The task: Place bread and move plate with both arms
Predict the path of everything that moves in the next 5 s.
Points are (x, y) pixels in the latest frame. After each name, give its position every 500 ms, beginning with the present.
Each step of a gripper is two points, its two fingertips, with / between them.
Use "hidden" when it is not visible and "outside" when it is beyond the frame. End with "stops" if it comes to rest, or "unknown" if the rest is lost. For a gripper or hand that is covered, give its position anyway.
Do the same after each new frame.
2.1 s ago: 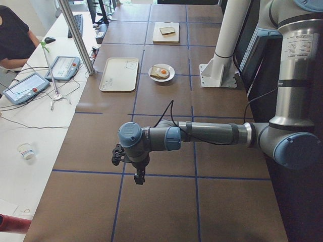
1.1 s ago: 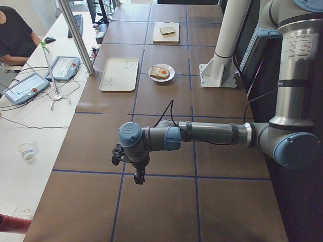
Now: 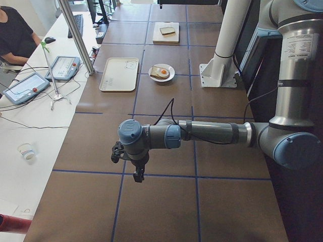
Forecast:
robot's right gripper: (161, 10)/(160, 7) (164, 21)/(164, 17) (167, 27)/(166, 23) (165, 29)/(165, 26) (165, 30)/(165, 27) (166, 31)/(166, 28) (166, 31)/(166, 28) (166, 30)/(166, 30) (166, 30)/(166, 30) (165, 29)/(165, 29) (162, 26)/(162, 26)

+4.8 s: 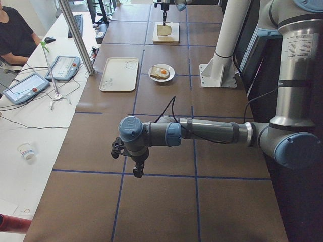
plain bread slice: (164, 30) (161, 38) (158, 45) (155, 53) (157, 60) (160, 67) (161, 70) stops
robot's left gripper: (142, 174)/(146, 156) (142, 174)/(146, 156) (141, 173)/(146, 155) (141, 173)/(145, 155) (141, 173)/(145, 155) (141, 173)/(145, 155) (140, 172)/(145, 155) (139, 170)/(144, 153) (133, 147)/(138, 132) (134, 120)/(136, 105) (138, 103)/(139, 89)
robot's right gripper: (164, 27)/(164, 27) (158, 25)/(158, 25) (151, 29)/(151, 29) (155, 48)/(155, 48) (161, 59)/(161, 59) (162, 65)/(162, 65) (162, 66)/(162, 66) (161, 64)/(162, 64) (154, 53)/(156, 54) (145, 42)/(146, 40) (147, 35)/(147, 29)

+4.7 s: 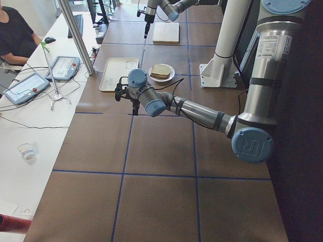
white round plate: (161, 73) (161, 73) (161, 73) (161, 73) (161, 73) (161, 73) (161, 73) (161, 73) (162, 72) (162, 68) (162, 65)
robot's left gripper: (136, 113)/(137, 98) (140, 97)/(140, 83) (153, 87)/(152, 76) (159, 85)/(158, 77) (161, 84)/(160, 78) (162, 84)/(161, 78) (162, 83)/(162, 79) (162, 83)/(162, 79) (162, 80)/(162, 78) (163, 74)/(163, 74) (163, 71)/(163, 70)
robot's right gripper: (145, 40)/(146, 36) (148, 32)/(147, 26) (151, 23)/(149, 18) (151, 21)/(150, 17) stops

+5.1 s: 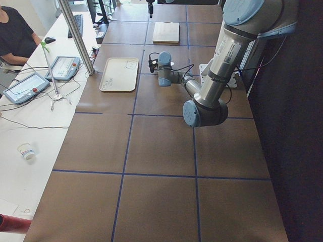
plain bread slice: hidden hidden (145, 51) (132, 58) (119, 64) (116, 67) stops
white round plate: (163, 65) (155, 59) (148, 54) (135, 60) (122, 67) (118, 70) stops
toast with fried egg: hidden hidden (146, 55) (133, 61) (120, 67) (116, 70) stops
robot's left gripper: (163, 70)/(163, 69) (160, 65)/(160, 64) (152, 60)/(151, 60) (139, 61)/(139, 61) (127, 70)/(127, 69) (125, 74)/(124, 73) (125, 78)/(121, 71) (123, 81)/(118, 70) (126, 91)/(125, 80) (126, 114)/(128, 102) (126, 147)/(131, 132)
robot's right gripper: (151, 20)/(149, 15) (151, 19)/(149, 15) (151, 18)/(149, 14) (149, 15)/(148, 11) (150, 14)/(148, 10) (148, 12)/(147, 8) (148, 11)/(147, 7) (150, 9)/(148, 5) (155, 4)/(153, 0) (162, 6)/(161, 2) (163, 6)/(163, 2)

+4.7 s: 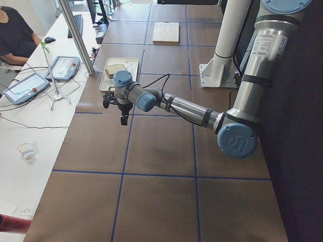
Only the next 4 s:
robot's left gripper: (126, 125)/(128, 112) (130, 161)/(135, 145) (144, 177)/(148, 159) (148, 180)/(151, 162) (148, 184)/(152, 165) (146, 186)/(150, 167) stops

